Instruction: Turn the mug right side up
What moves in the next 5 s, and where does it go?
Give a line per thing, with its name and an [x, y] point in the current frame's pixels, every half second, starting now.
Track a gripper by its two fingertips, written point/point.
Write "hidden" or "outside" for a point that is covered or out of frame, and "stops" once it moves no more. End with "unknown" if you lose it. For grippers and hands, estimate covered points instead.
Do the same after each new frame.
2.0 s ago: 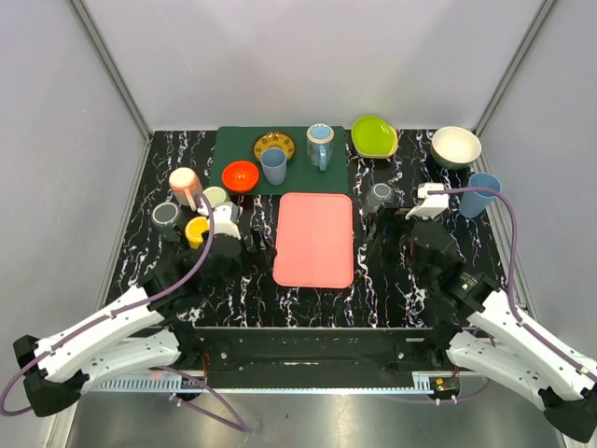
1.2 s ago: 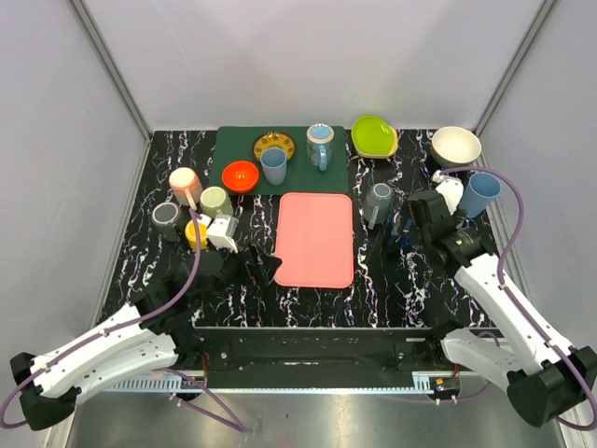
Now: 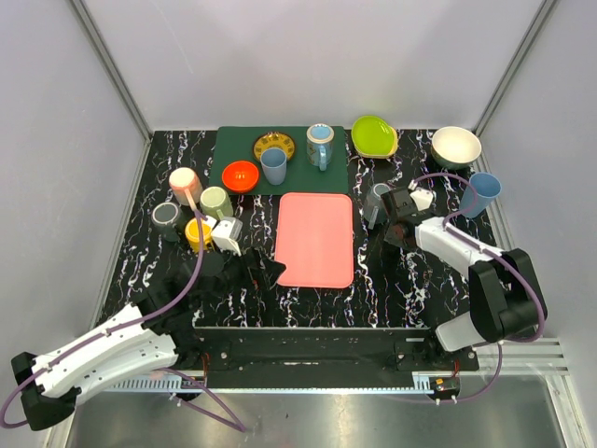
dark blue mug: hidden hidden [387, 209] [342, 204] [326, 211] [327, 208] [327, 205] [326, 205] [317, 204] [309, 202] [300, 200]
robot's left gripper: [258, 259]/[285, 265] [259, 260]/[285, 265] [269, 257]/[293, 262] [307, 248]/[321, 256] [322, 238]/[326, 243] [330, 234]/[330, 235] [330, 231]/[329, 231] [332, 235]/[332, 235] [315, 230]/[316, 230] [292, 213]/[295, 213] [288, 221]/[291, 222]
robot's right gripper: [395, 239]/[404, 243] [400, 239]/[402, 239] [385, 229]/[386, 229] [344, 222]/[344, 222] [331, 233]/[331, 233] [331, 229]/[331, 229] [330, 228]/[330, 228] [330, 230]/[330, 230] [324, 242]/[330, 234] [341, 230]/[366, 231] [354, 235]/[382, 238]

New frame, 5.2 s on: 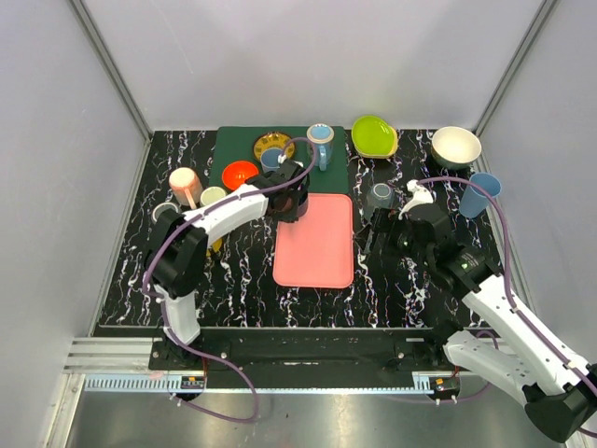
grey mug with white interior: [378, 203] [378, 203] [378, 203] [378, 203] [378, 203] [378, 203] [373, 200] [356, 195] [343, 201] [349, 200] [354, 199]
robot's left gripper: [288, 219]/[291, 219] [292, 217]/[295, 217] [271, 203]/[302, 205] [245, 234]/[277, 231] [237, 243]/[268, 239] [238, 243]/[269, 240] [247, 243]/[276, 241] [292, 234]/[309, 238] [332, 229]/[336, 232] [343, 224]/[343, 224] [348, 224]/[348, 224]
robot's right gripper: [355, 237]/[384, 240] [357, 238]/[386, 241] [368, 237]/[399, 242] [373, 225]/[393, 229] [367, 210]/[386, 215] [372, 214]/[378, 215] [375, 221]/[380, 222] [350, 211]/[352, 212] [343, 218]/[343, 218] [348, 222]/[348, 222] [349, 221]/[349, 221]

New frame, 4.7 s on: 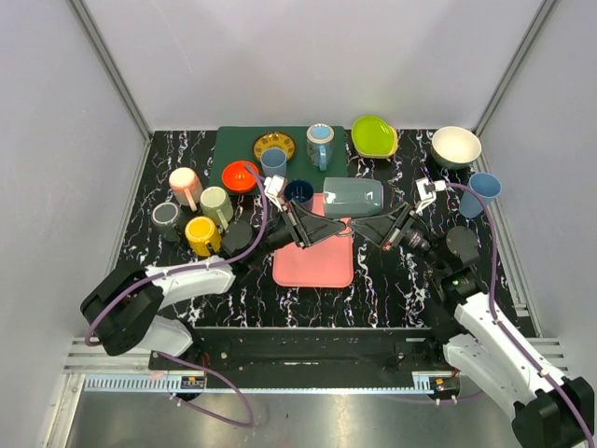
grey mug with white interior: [353, 200] [355, 198] [342, 199] [329, 200] hidden hidden hidden [326, 193] stops
robot's left gripper: [345, 224]/[345, 224] [349, 224]/[349, 224] [334, 220]/[336, 220] [316, 216]/[320, 216] [322, 218]/[325, 220] [319, 208]/[322, 209] [314, 201]/[342, 213] [225, 195]/[261, 194] [200, 250]/[225, 239] [204, 257]/[221, 247] [205, 252]/[218, 243]
robot's right gripper: [348, 222]/[349, 221] [350, 221]/[350, 220] [355, 223]/[367, 220] [383, 228]/[408, 234] [386, 230]/[411, 237] [386, 232]/[411, 239] [387, 233]/[413, 240] [387, 236]/[413, 243] [379, 237]/[404, 244] stops

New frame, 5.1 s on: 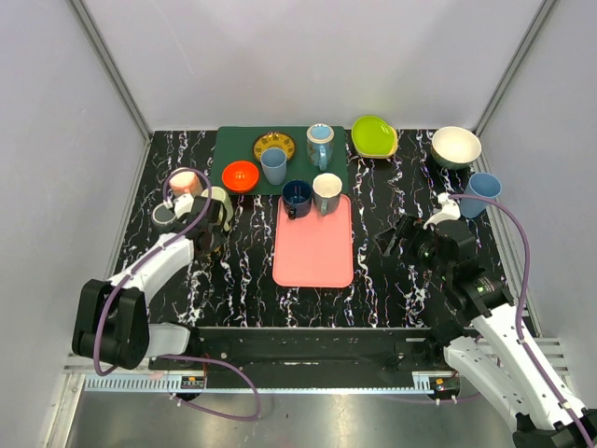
yellow mug: hidden hidden [240, 228] [259, 211] [282, 204] [289, 198] [287, 191] [299, 199] [322, 216] [339, 230] [334, 229]
robot's left gripper: [205, 250]/[216, 241] [209, 243]/[209, 243] [237, 243]/[239, 242] [252, 232]/[253, 231] [284, 224]/[284, 224] [289, 222]/[289, 222] [289, 215]/[289, 215] [289, 222]/[290, 223] [273, 233]/[283, 233] [220, 247]/[241, 237] [211, 253]/[237, 242]
robot's right gripper: [375, 237]/[400, 243] [376, 238]/[400, 244] [363, 245]/[385, 249] [335, 242]/[339, 248] [305, 240]/[307, 242] [293, 227]/[295, 228] [287, 226]/[287, 226] [289, 230]/[290, 230] [323, 237]/[327, 237] [346, 257]/[350, 256] [338, 253]/[346, 251]

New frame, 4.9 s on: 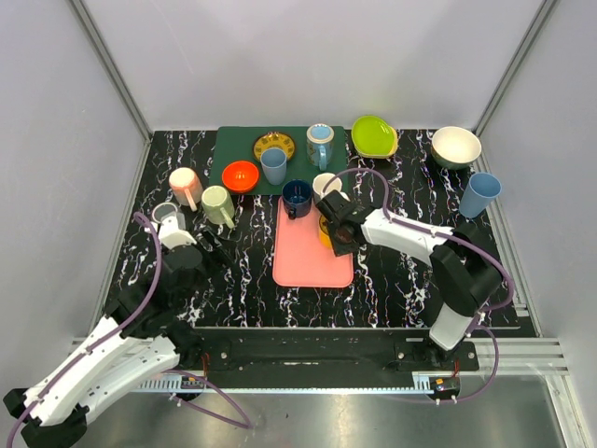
light green mug: [217, 205] [217, 205] hidden [217, 205] [217, 205] [230, 203] [252, 199] [272, 196] [272, 193] [272, 191] [284, 215]
robot's left gripper: [212, 253]/[236, 242] [211, 250]/[241, 240] [214, 230]/[234, 221] [220, 220]/[235, 211] [219, 215]/[226, 211] [221, 219]/[222, 218] [243, 212]/[244, 211] [267, 217]/[268, 217] [271, 219]/[271, 219] [273, 215]/[273, 215] [230, 226]/[244, 217]
robot's right gripper: [340, 253]/[345, 252] [328, 241]/[352, 236] [343, 238]/[366, 233] [348, 241]/[371, 236] [348, 245]/[372, 240] [348, 246]/[371, 241] [303, 252]/[315, 250] [281, 234]/[287, 236] [273, 224]/[275, 224] [273, 226]/[274, 226] [300, 226]/[304, 225]

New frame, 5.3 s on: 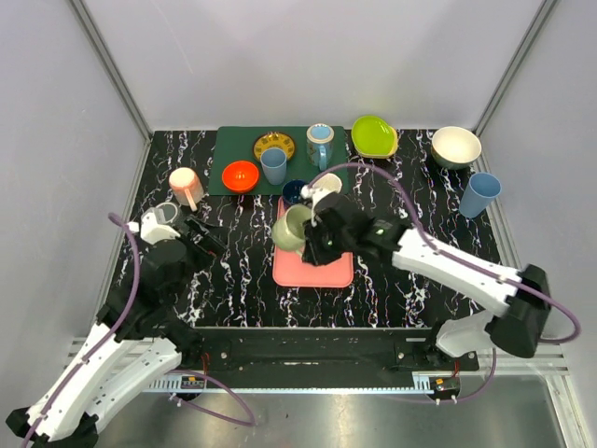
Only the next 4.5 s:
dark grey mug: [169, 220] [169, 220] [169, 220] hidden hidden hidden [169, 220] [168, 220] [173, 204] [222, 192]
robot's left gripper: [204, 246]/[228, 228] [197, 255]/[223, 237] [194, 256]/[222, 238] [194, 255]/[224, 239] [176, 222]/[203, 204] [169, 232]/[190, 217] [172, 234]/[185, 225] [175, 231]/[176, 230] [180, 218]/[181, 217] [232, 211]/[233, 210]
robot's right gripper: [306, 258]/[310, 257] [312, 270]/[316, 268] [308, 256]/[312, 255] [296, 253]/[317, 245] [311, 214]/[335, 204] [325, 244]/[349, 233] [329, 241]/[354, 230] [328, 242]/[353, 231] [325, 243]/[349, 233] [289, 249]/[304, 240]

